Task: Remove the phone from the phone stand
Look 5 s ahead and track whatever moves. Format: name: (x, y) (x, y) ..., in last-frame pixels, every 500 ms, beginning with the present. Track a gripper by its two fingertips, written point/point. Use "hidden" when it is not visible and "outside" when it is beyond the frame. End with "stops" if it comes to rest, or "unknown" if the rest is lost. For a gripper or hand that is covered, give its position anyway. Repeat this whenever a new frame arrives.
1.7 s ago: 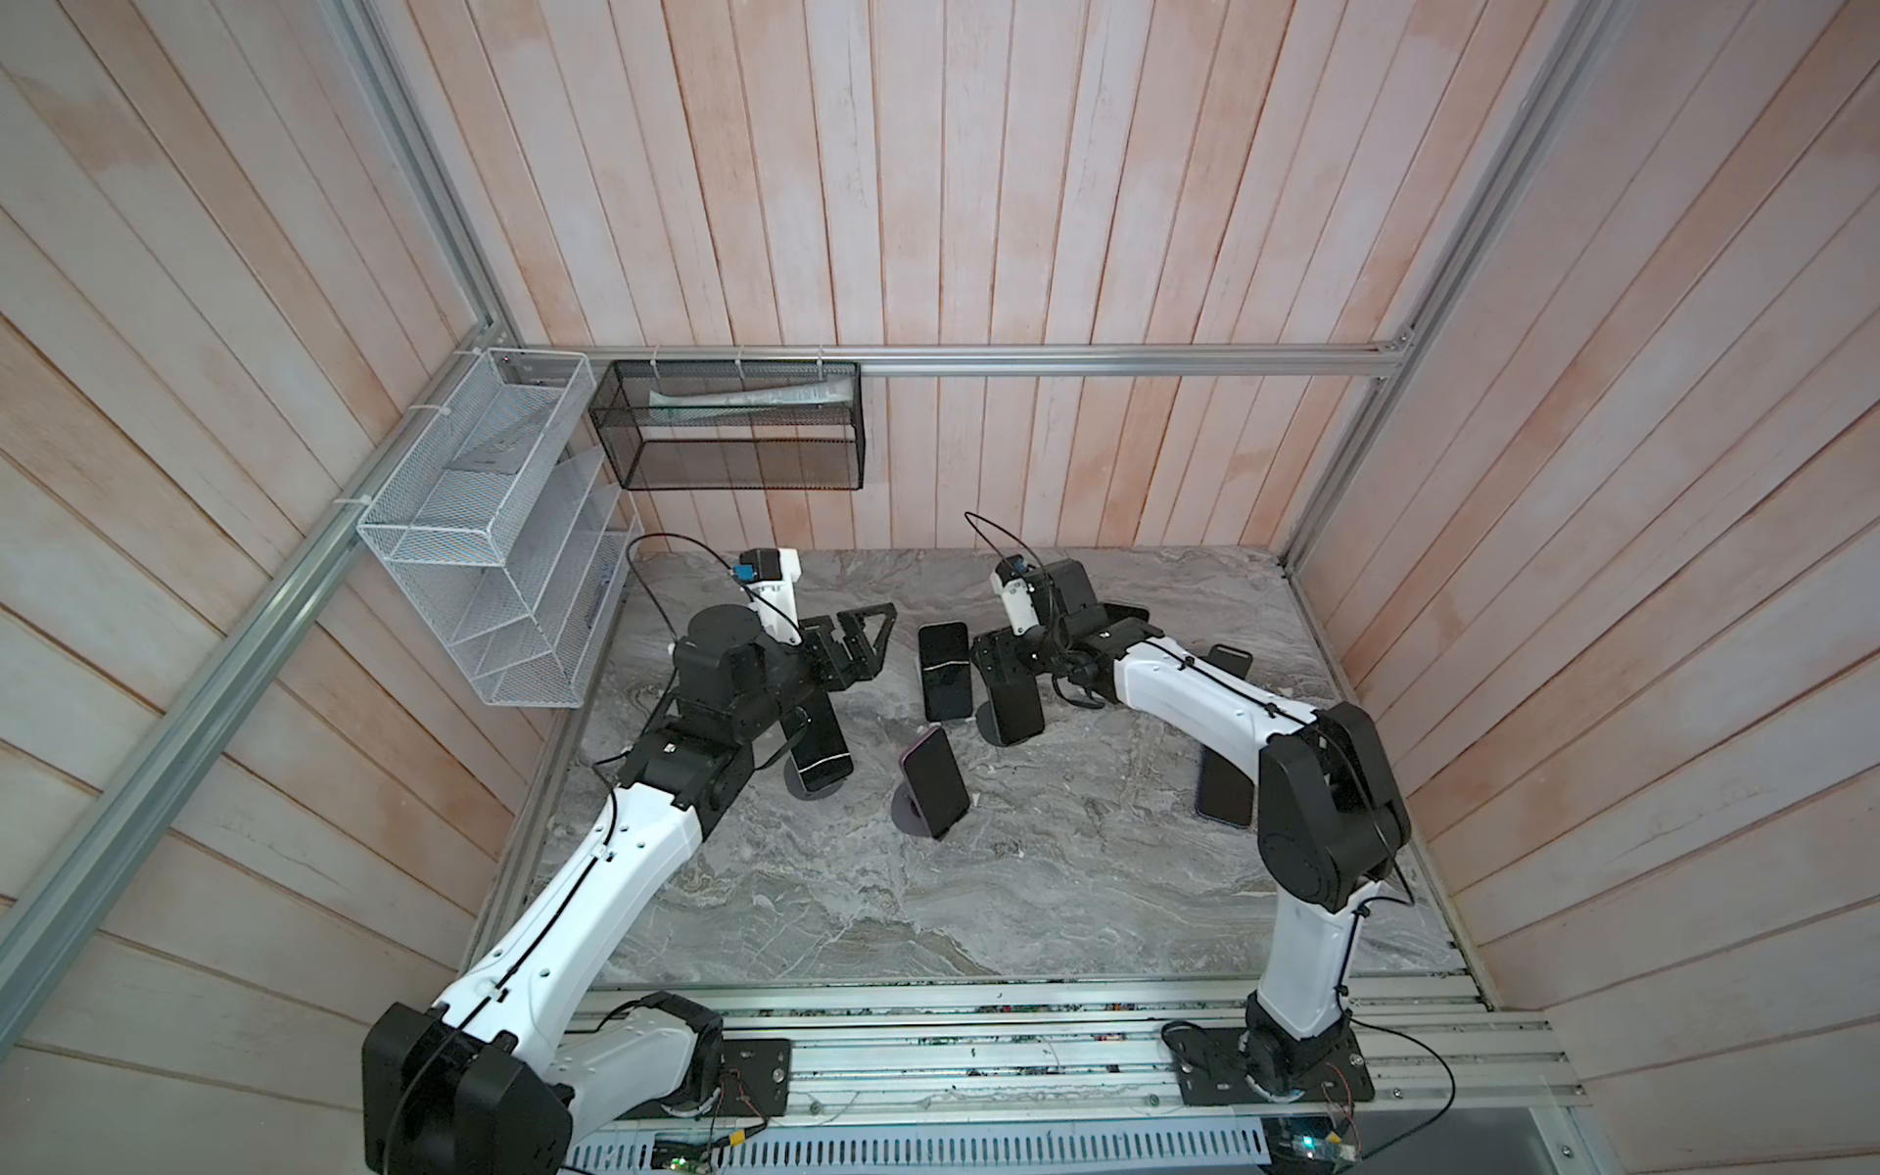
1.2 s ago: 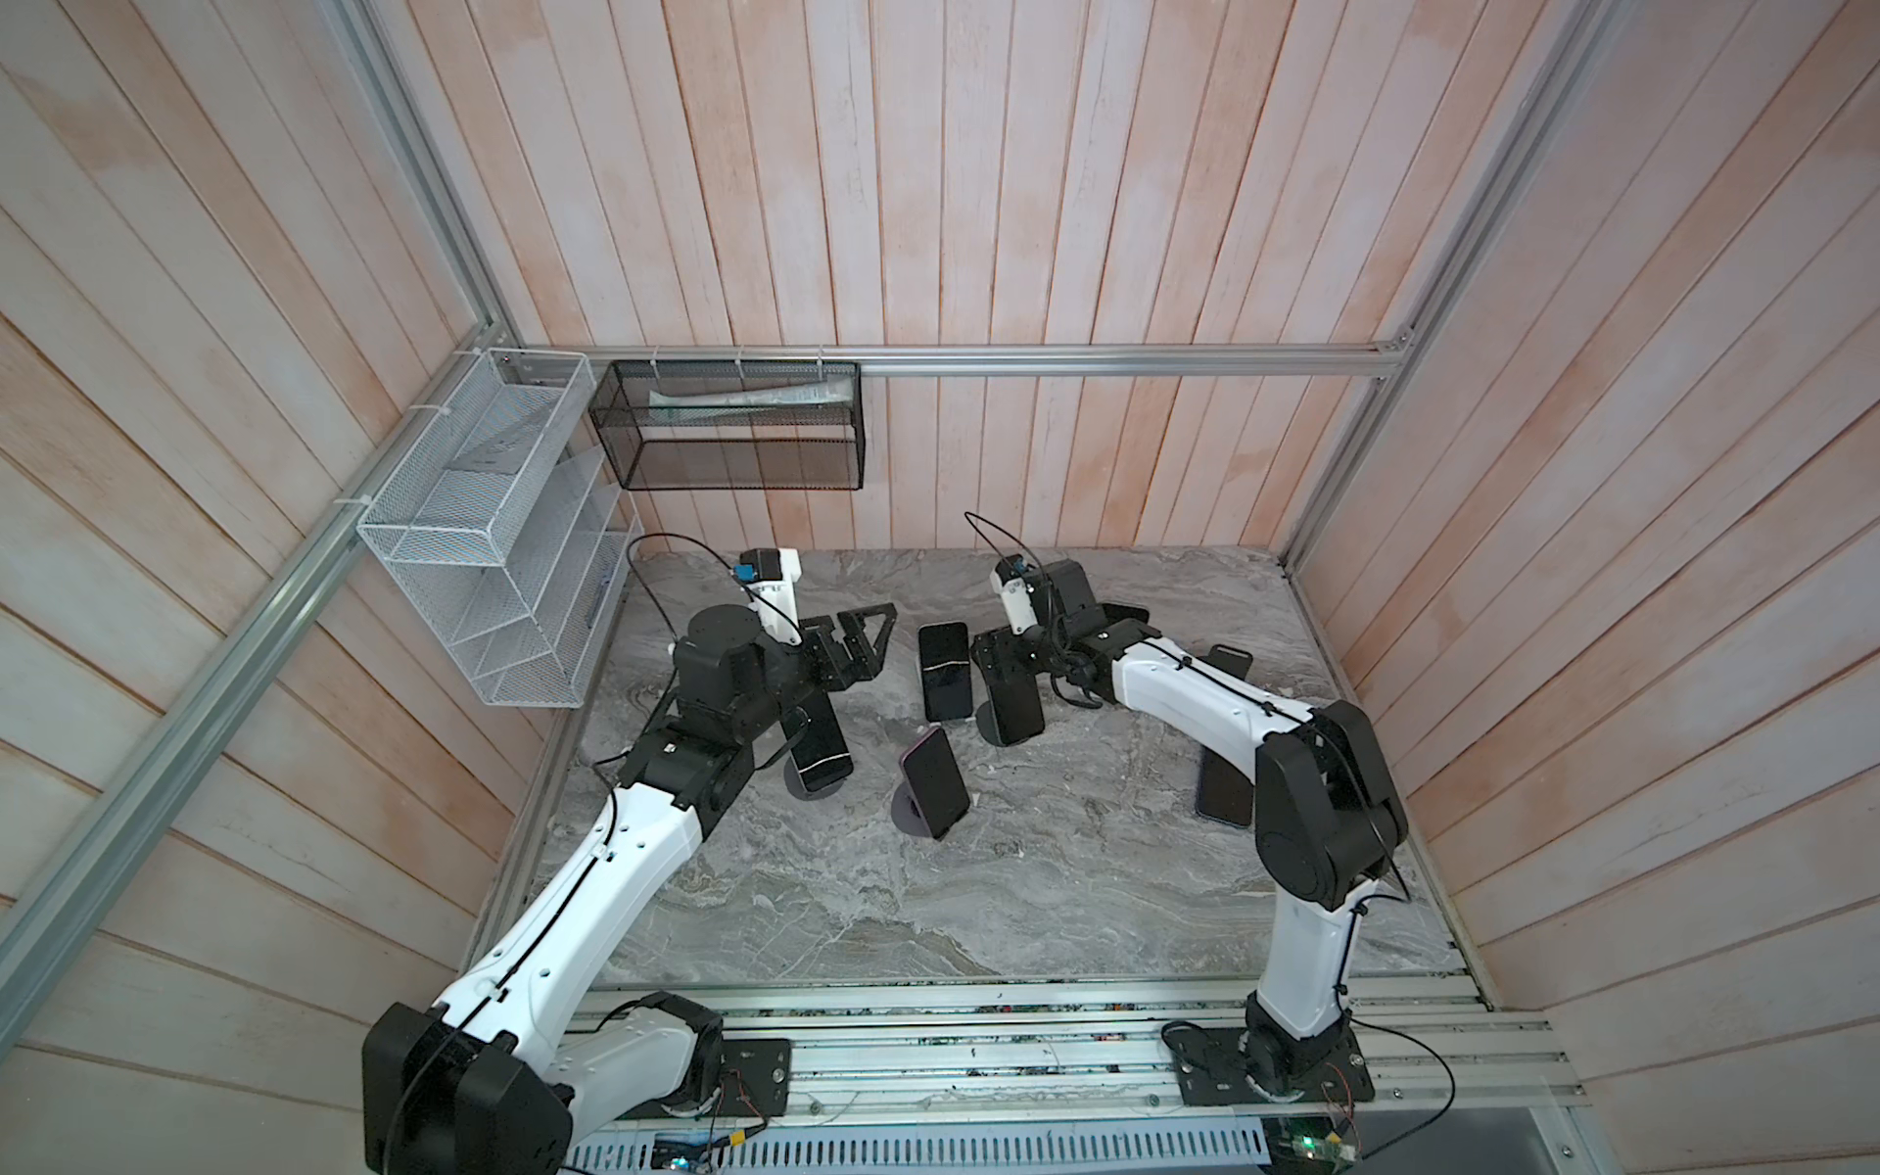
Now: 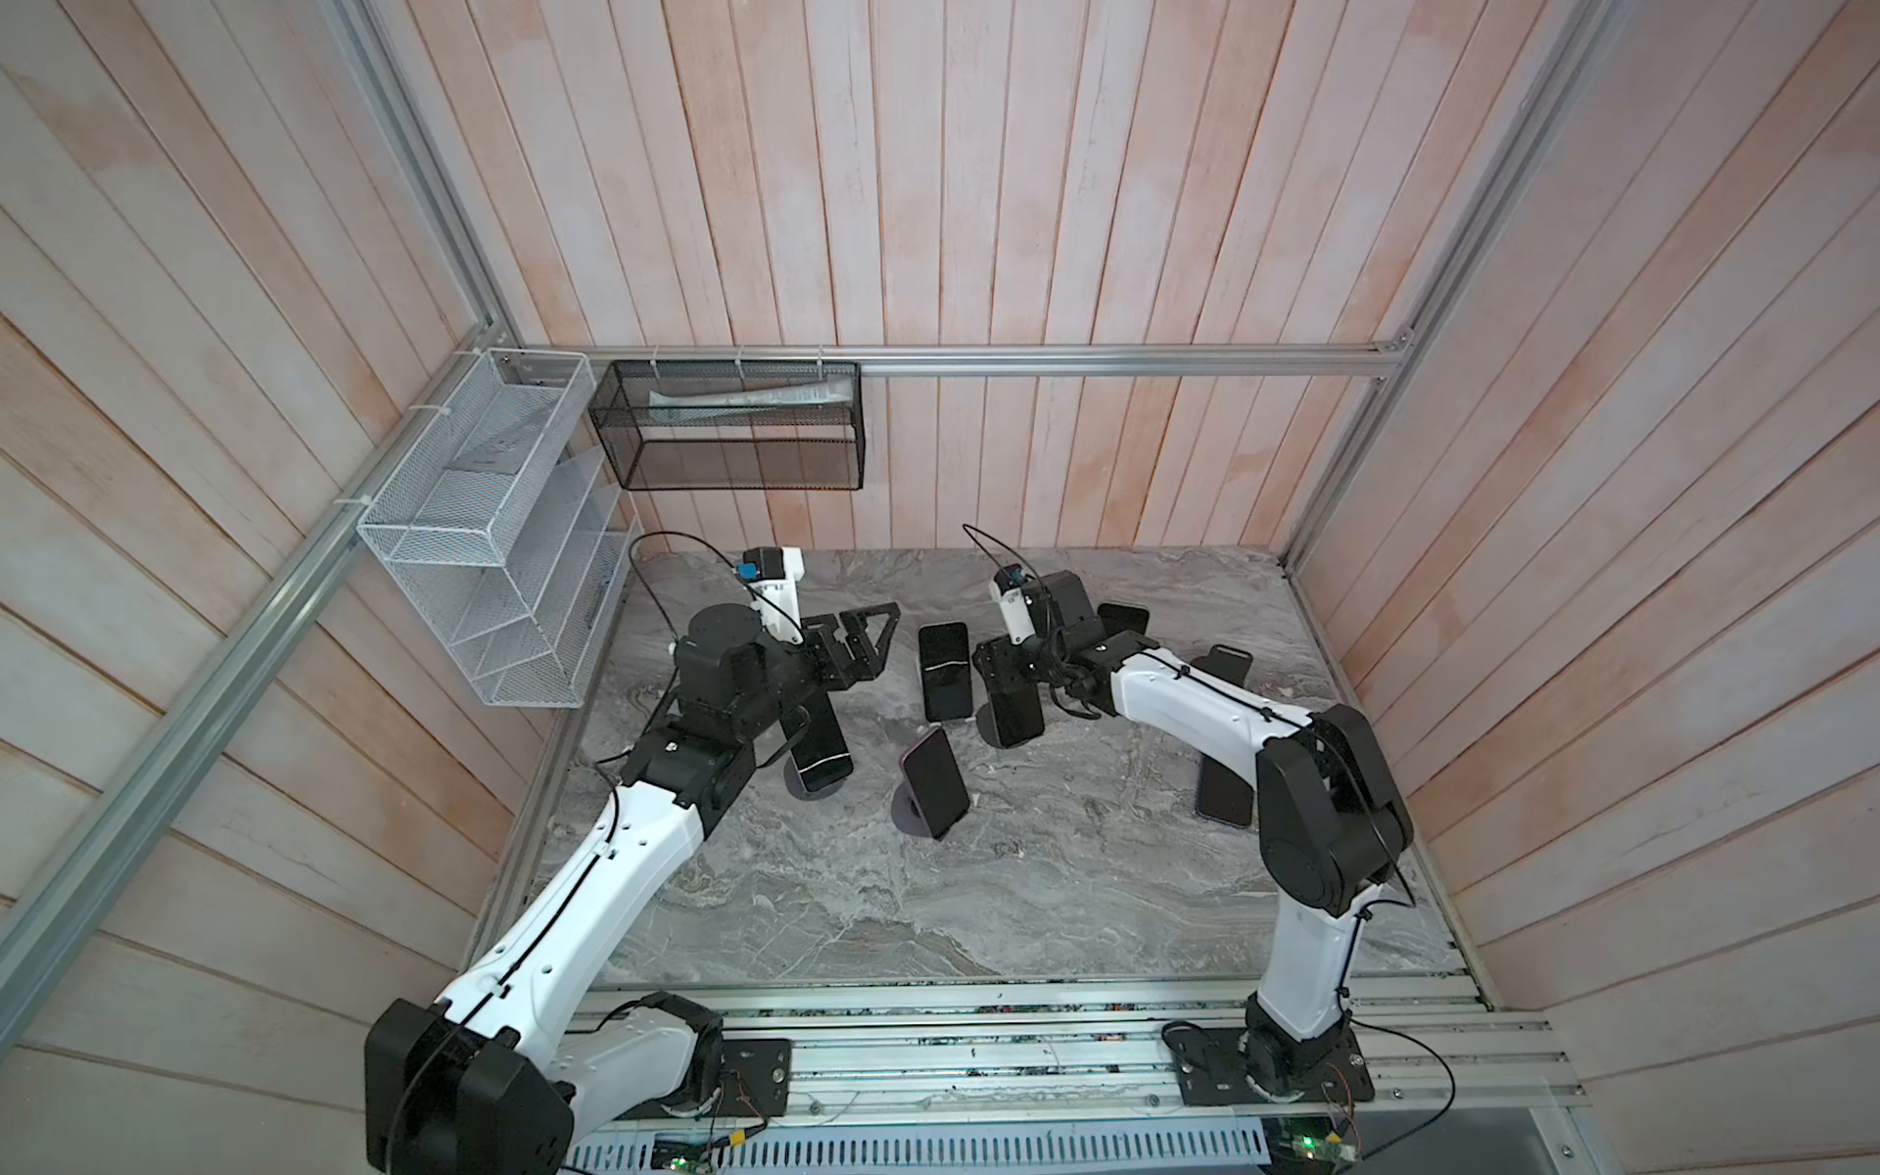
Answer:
black phone: (1010, 690) (1016, 670) (1058, 683) (1120, 736) (1159, 771) (1157, 793) stops
left gripper: (896, 605)/(899, 614) (899, 605)/(902, 614) (930, 624)/(935, 634) (994, 676)/(997, 688) (1014, 699)/(1016, 711) (1014, 699)/(1016, 711) (1014, 701)/(1016, 713) (1015, 702)/(1016, 714) (1016, 702)/(1016, 714) (1015, 701)/(1016, 712) (1003, 689)/(1007, 700)
right gripper: (975, 664)/(1028, 652) (987, 643)/(1040, 634) (1029, 656)/(1083, 651) (1090, 713)/(1147, 714) (1131, 741)/(1190, 747) (1130, 755)/(1190, 761) stops

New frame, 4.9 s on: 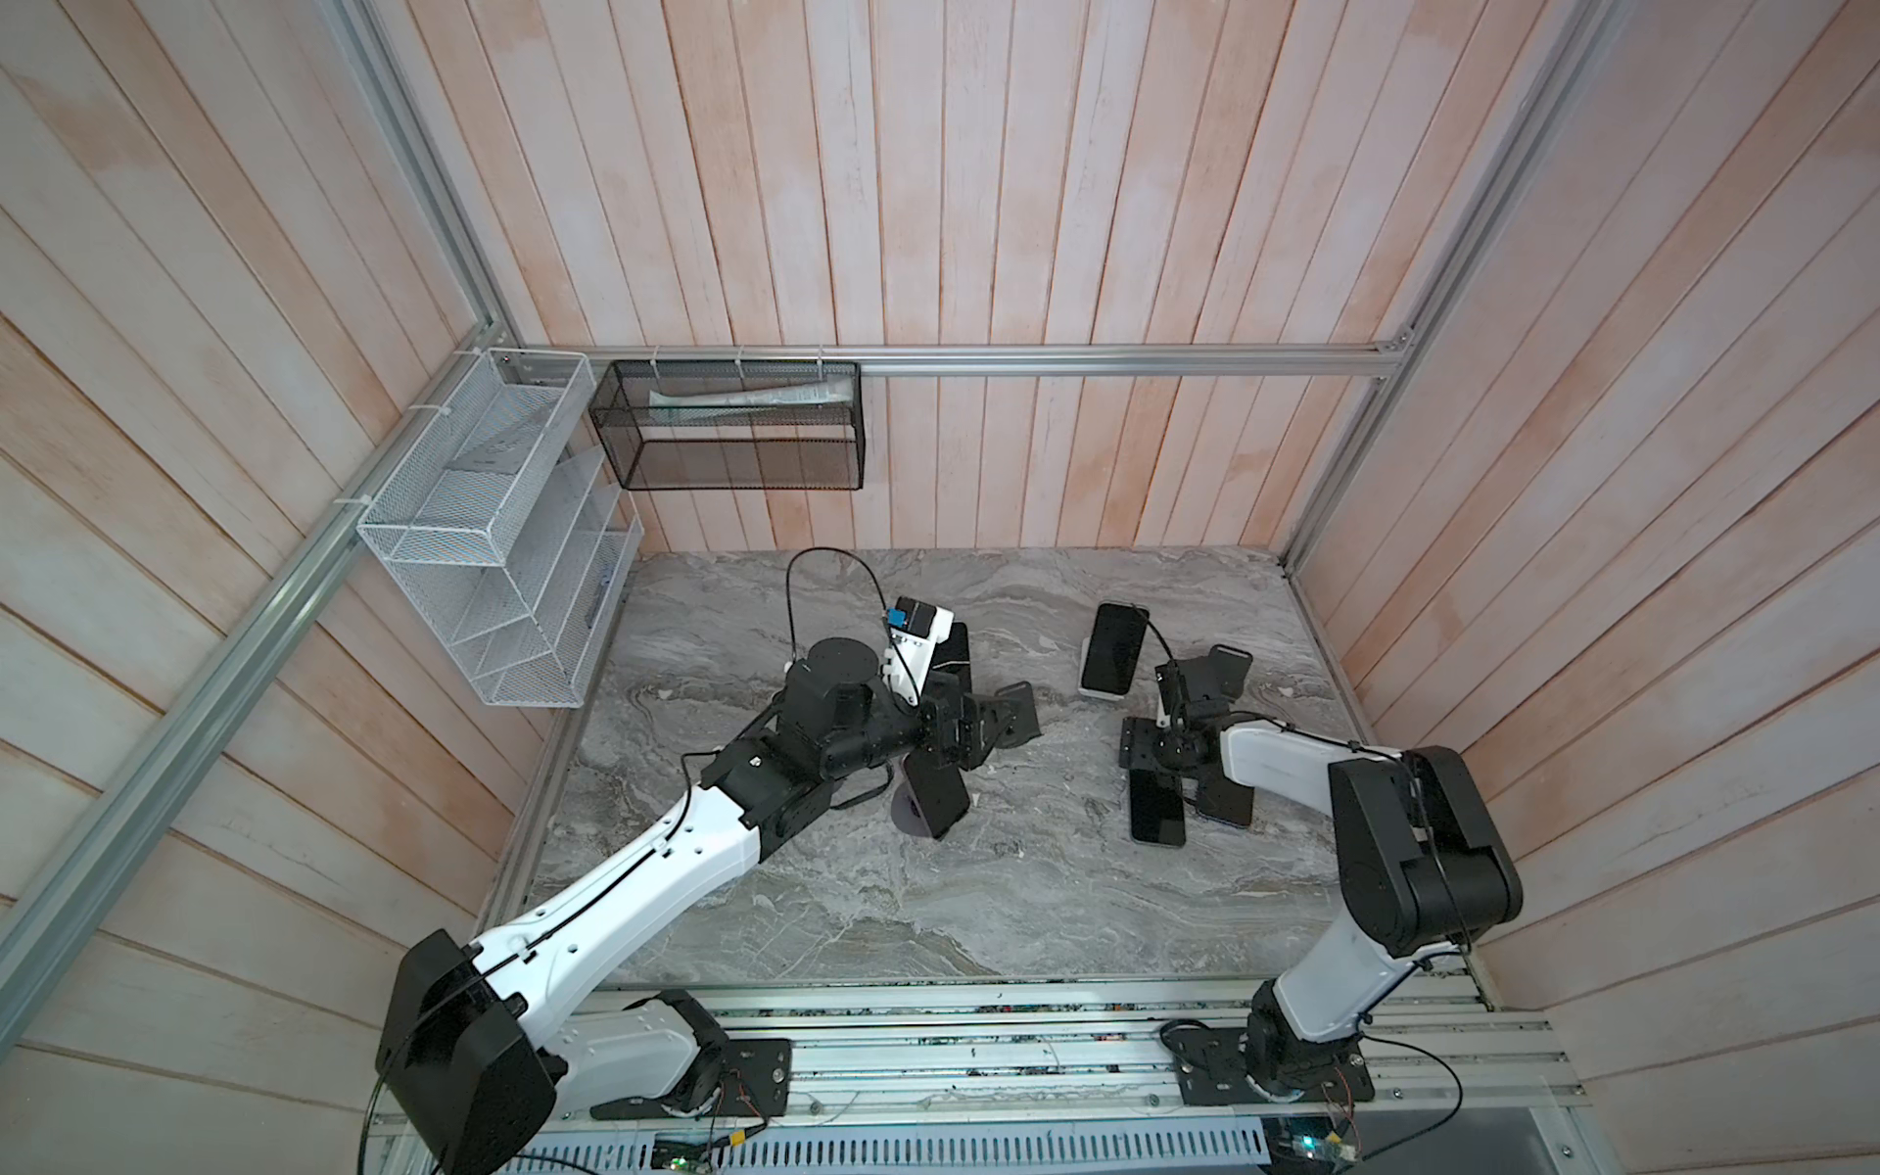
left gripper: (1014, 699)/(1016, 711) (975, 661)/(981, 670) (899, 620)/(908, 626) (885, 612)/(894, 618) (901, 623)/(910, 629) (945, 648)/(954, 655) (940, 643)/(949, 652) (928, 634)/(937, 643) (905, 620)/(913, 626) stops
right gripper: (1119, 758)/(1193, 761) (1122, 737)/(1190, 740) (1093, 717)/(1157, 726) (1102, 704)/(1163, 714) (1114, 673)/(1170, 685) (1104, 649)/(1162, 661) (1099, 634)/(1157, 646) (1093, 623)/(1151, 632) stops

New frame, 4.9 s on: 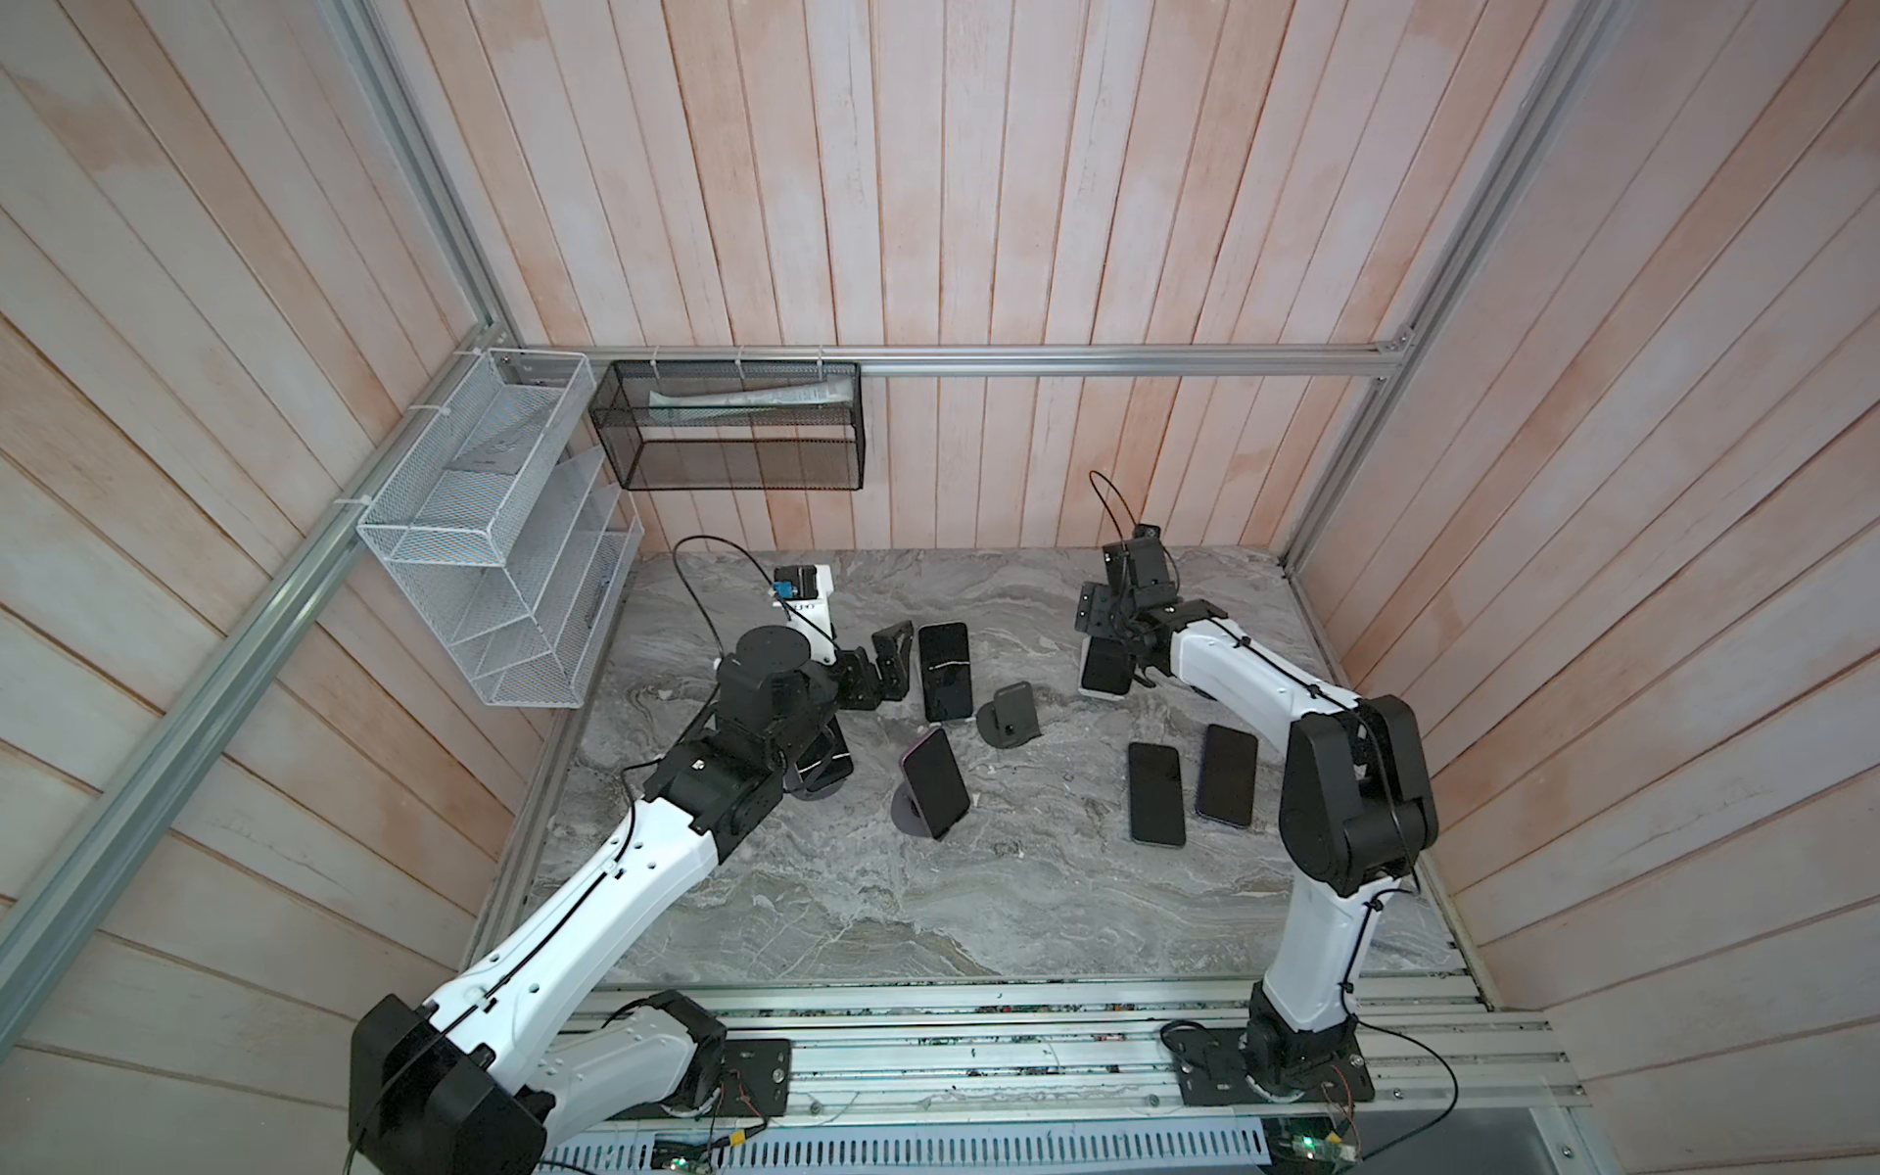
black phone: (1113, 649) (1113, 649) (1111, 649) (1116, 642) (1118, 649) (1111, 684) (1102, 734) (1092, 783) (1090, 800) stops
left gripper: (905, 620)/(913, 626) (905, 620)/(913, 626) (905, 620)/(913, 626) (909, 620)/(915, 628) (934, 648)/(941, 657) (959, 673)/(967, 682) (973, 679)/(980, 690) (986, 686)/(992, 697) stops
right gripper: (1078, 623)/(1146, 632) (1081, 626)/(1143, 634) (1081, 628)/(1140, 637) (1087, 623)/(1145, 632) (1088, 633)/(1147, 639) (1081, 665)/(1141, 668) (1071, 706)/(1131, 707) (1060, 747)/(1122, 747) (1057, 762)/(1120, 762) stops

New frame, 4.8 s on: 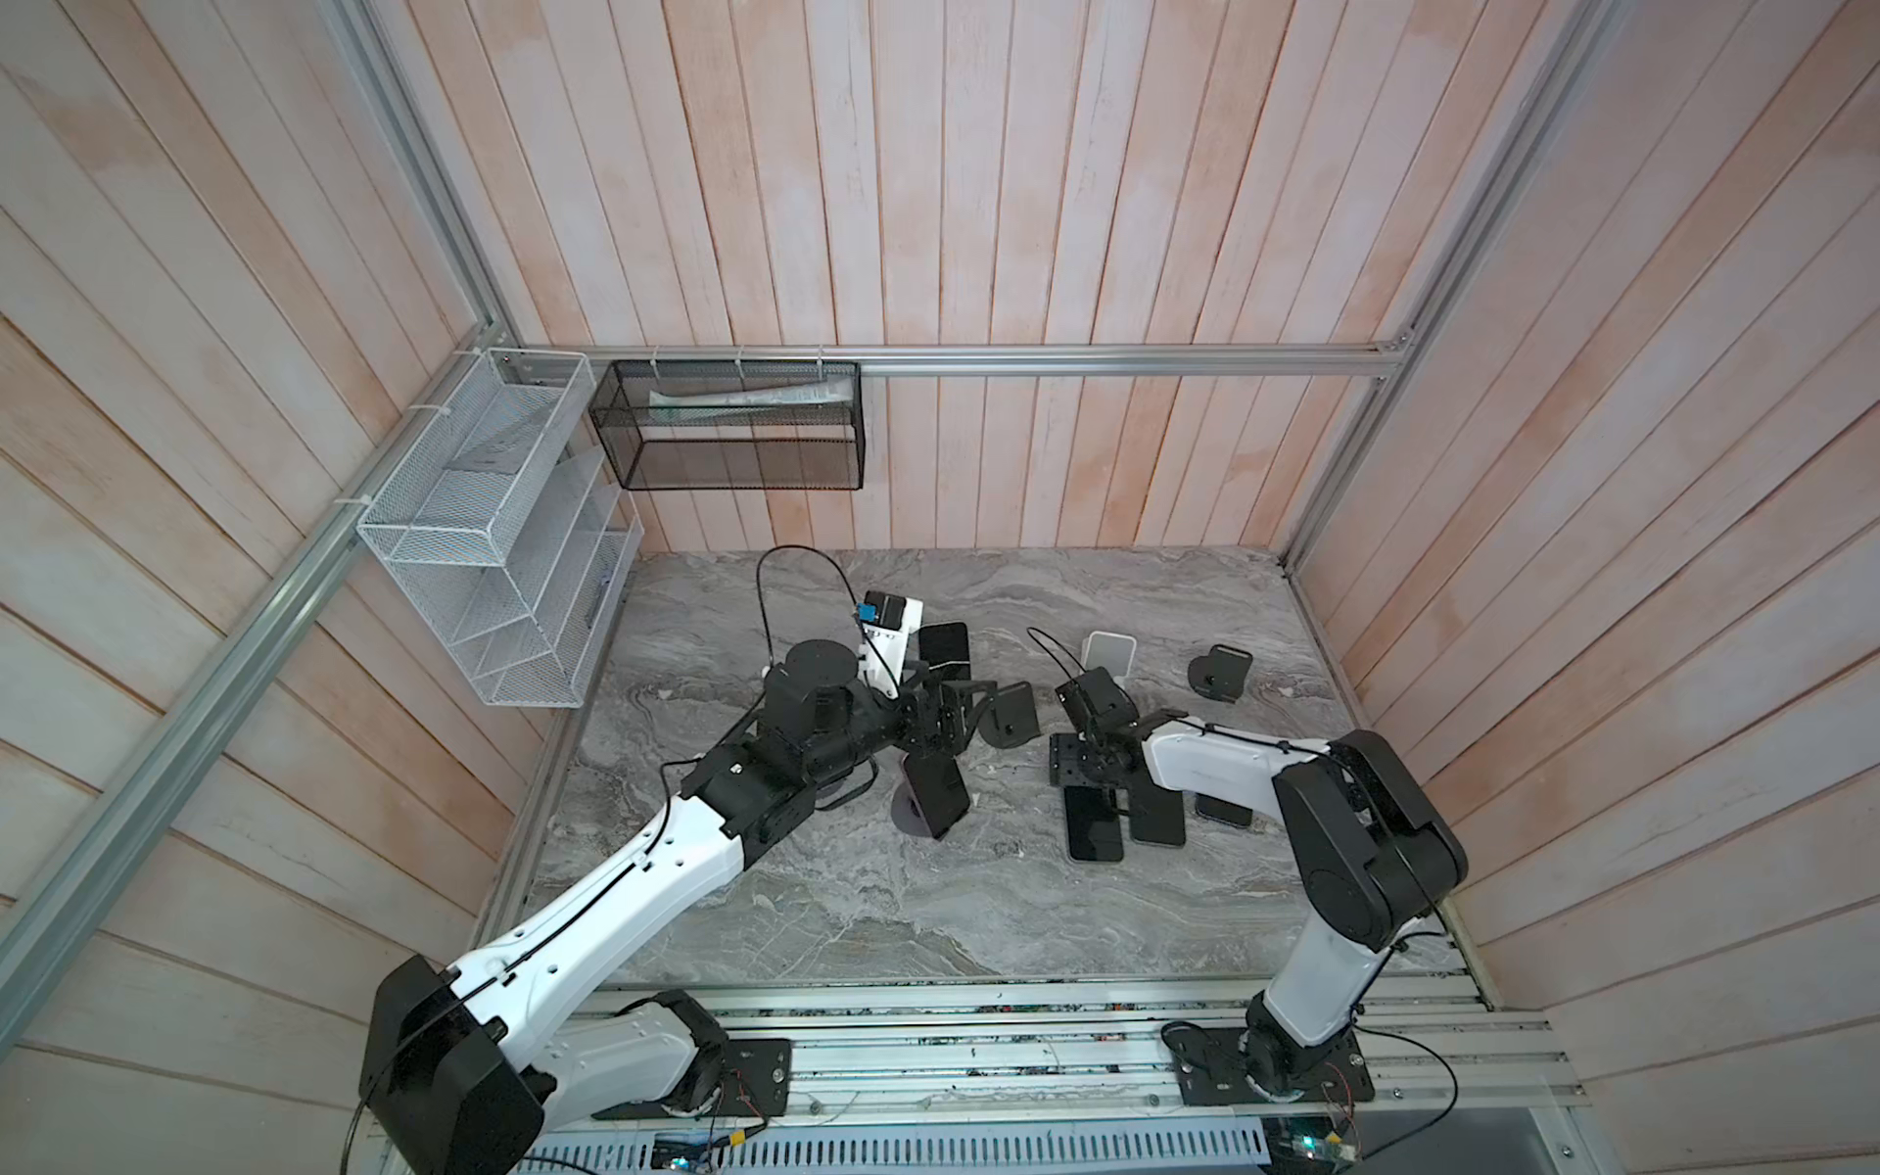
dark grey round-base phone stand: (1007, 714) (1007, 714) (1007, 714) (1007, 714) (1009, 714) (1021, 698) (1031, 663) (1033, 643) stops
left gripper: (990, 681)/(996, 693) (990, 681)/(996, 693) (990, 681)/(996, 693) (978, 664)/(984, 673) (974, 662)/(980, 671) (972, 661)/(978, 670) (972, 659)/(978, 668) (972, 658)/(978, 667) (946, 642)/(954, 650) (887, 618)/(896, 625) (824, 646)/(837, 653)
right gripper: (1054, 773)/(1122, 773) (1052, 773)/(1125, 773) (1052, 773)/(1125, 773) (993, 705)/(1022, 728) (995, 701)/(1020, 719) (1006, 685)/(1028, 695) (1017, 650)/(1037, 654) (1017, 625)/(1045, 627) (1024, 653)/(1053, 671) (1052, 706)/(1070, 744) (1068, 728)/(1086, 769)

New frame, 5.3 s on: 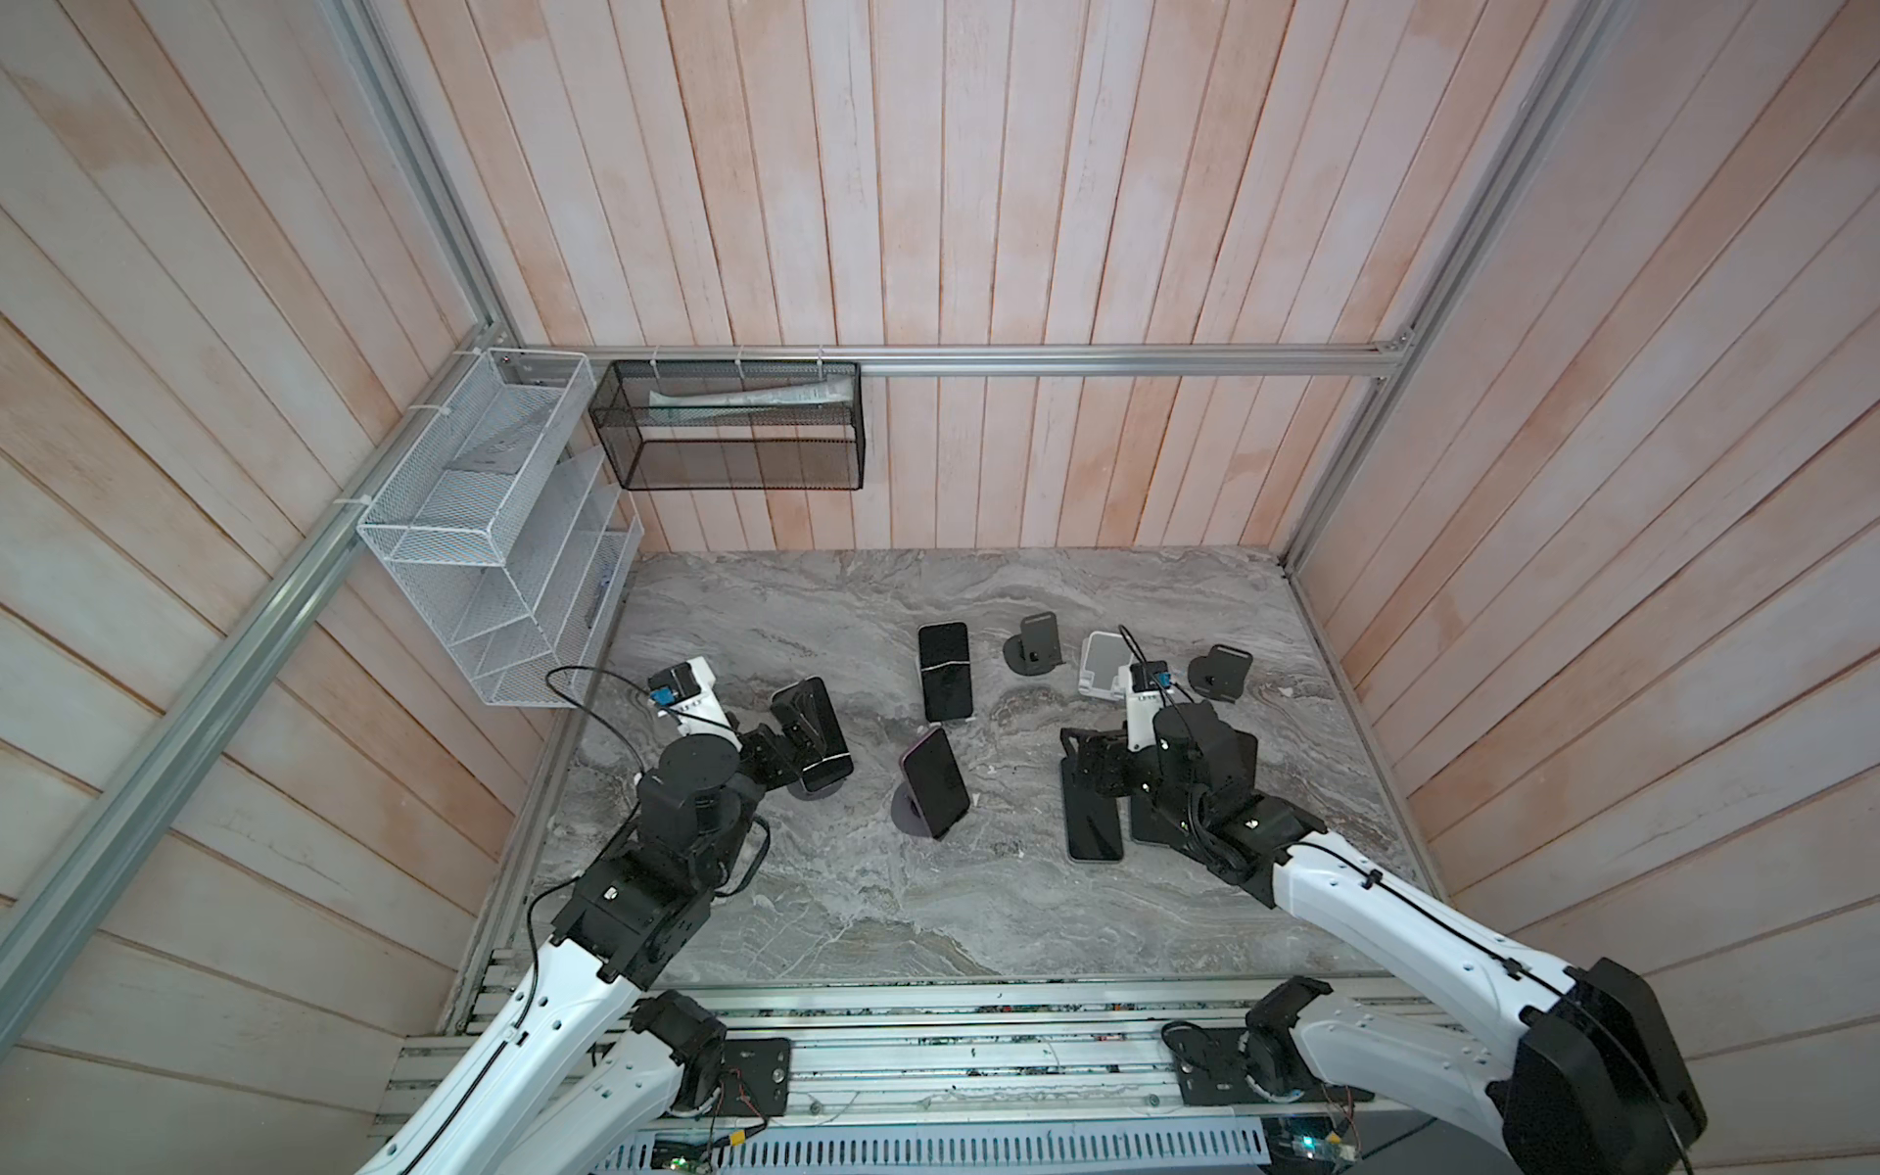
black phone with purple edge: (934, 784) (934, 784) (934, 784) (934, 784) (934, 784) (934, 784) (934, 784) (934, 784) (934, 790) (943, 773) (985, 750)
left gripper: (787, 699)/(805, 708) (761, 734)/(786, 726) (750, 758)/(779, 743) (755, 764)/(786, 750) (764, 763)/(796, 752) (766, 761)/(798, 750) (770, 758)/(802, 746) (770, 758)/(802, 746) (779, 749)/(808, 734) (781, 740)/(811, 728) (787, 733)/(815, 721)
right gripper: (1061, 731)/(1081, 773) (1039, 737)/(1065, 781) (996, 730)/(1027, 779) (949, 740)/(987, 783) (914, 762)/(957, 793) (898, 772)/(949, 793) (890, 775)/(940, 793) (896, 770)/(943, 787) (893, 773)/(943, 787) (905, 752)/(955, 764) (953, 731)/(1006, 727)

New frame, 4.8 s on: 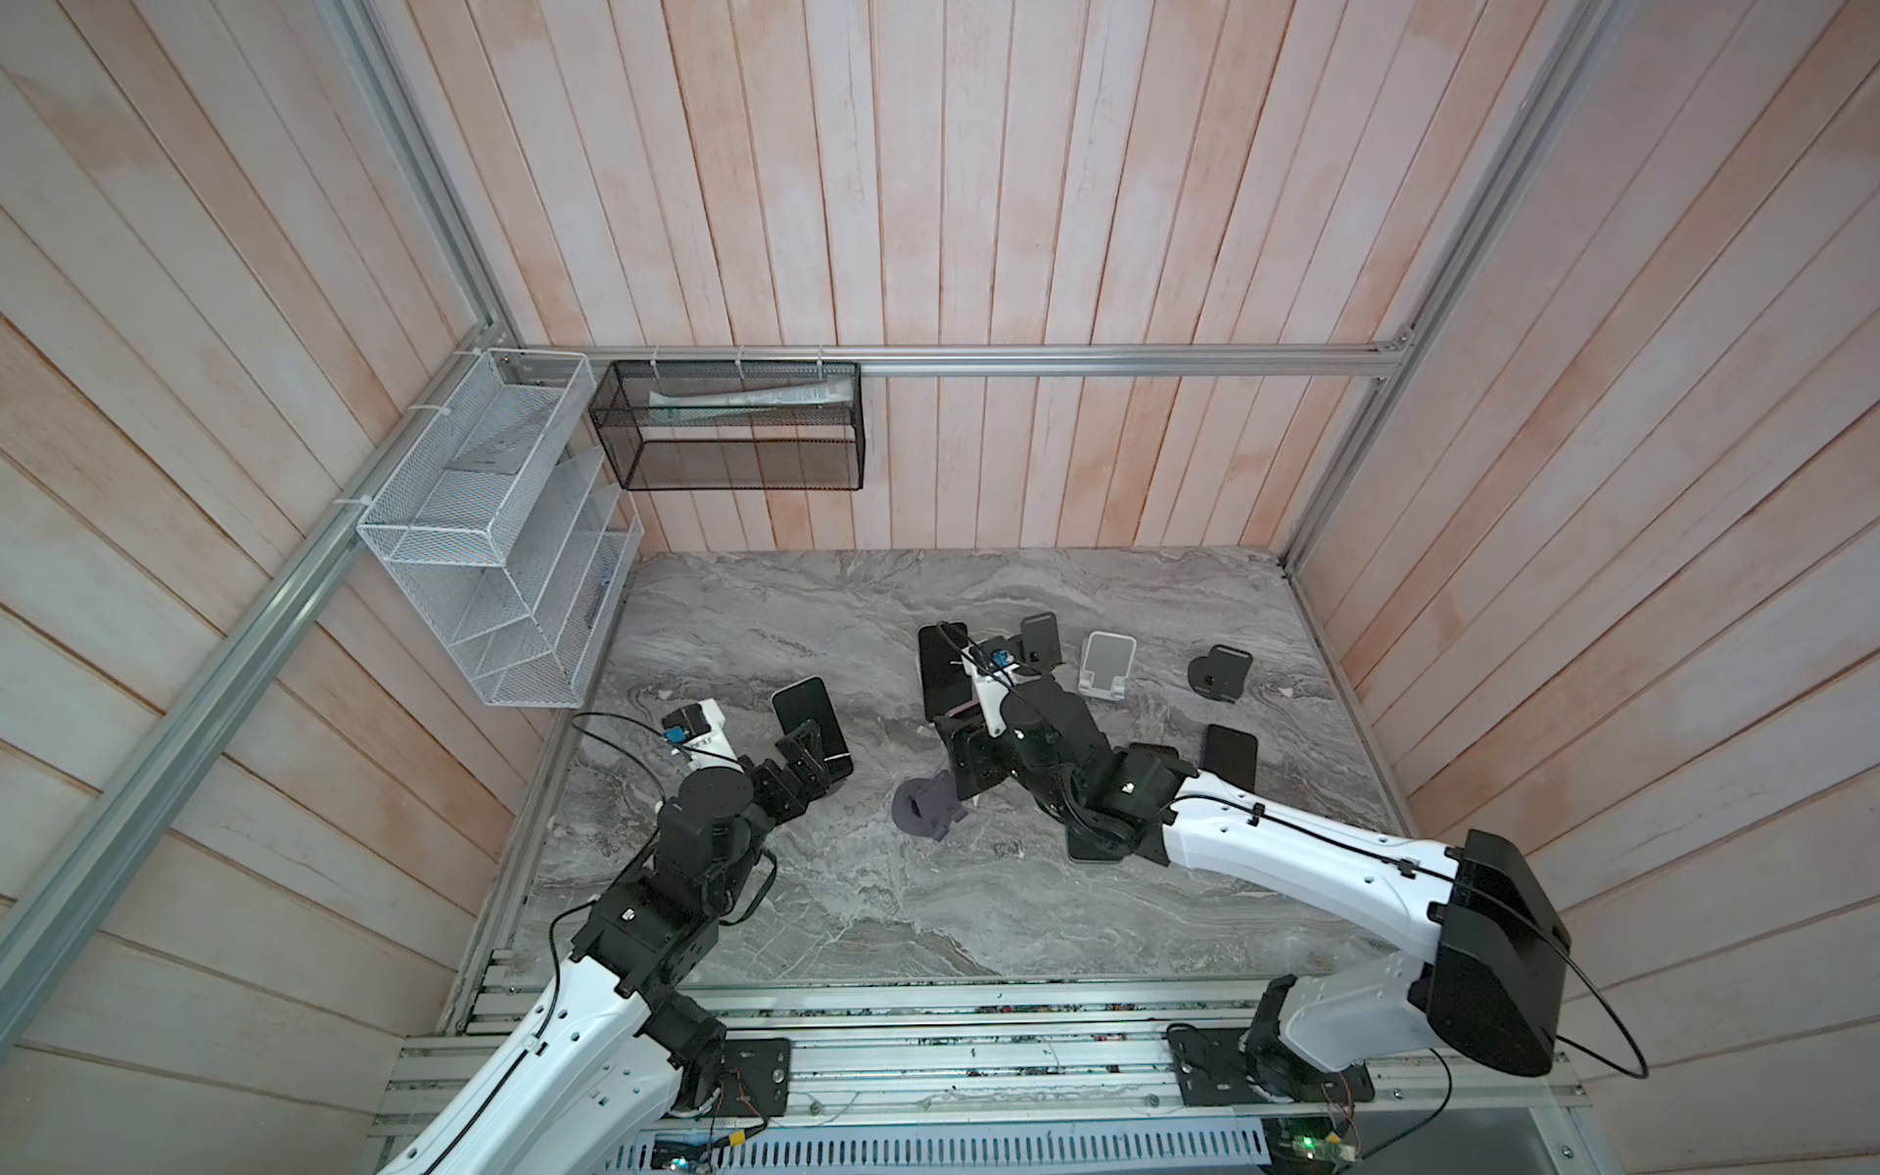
black phone with purple edge: (969, 746) (1007, 755) (1012, 771) (1016, 787) (1016, 802) stops
left gripper: (784, 734)/(814, 723) (790, 731)/(817, 720) (812, 730)/(835, 722) (833, 729)/(854, 725) (872, 738)/(889, 739) (910, 756)/(921, 763) (933, 774)/(938, 790) (943, 785)/(945, 807) (949, 787)/(949, 809) (946, 781)/(949, 793) (928, 775)/(931, 787)
right gripper: (937, 731)/(987, 728) (978, 731)/(1034, 726) (980, 745)/(1039, 740) (981, 758)/(1045, 755) (979, 771)/(1046, 768) (977, 777)/(1047, 774) (975, 778)/(1049, 775) (980, 774)/(1047, 772) (990, 753)/(1043, 759) (1014, 743)/(1046, 764) (1025, 737)/(1052, 764)

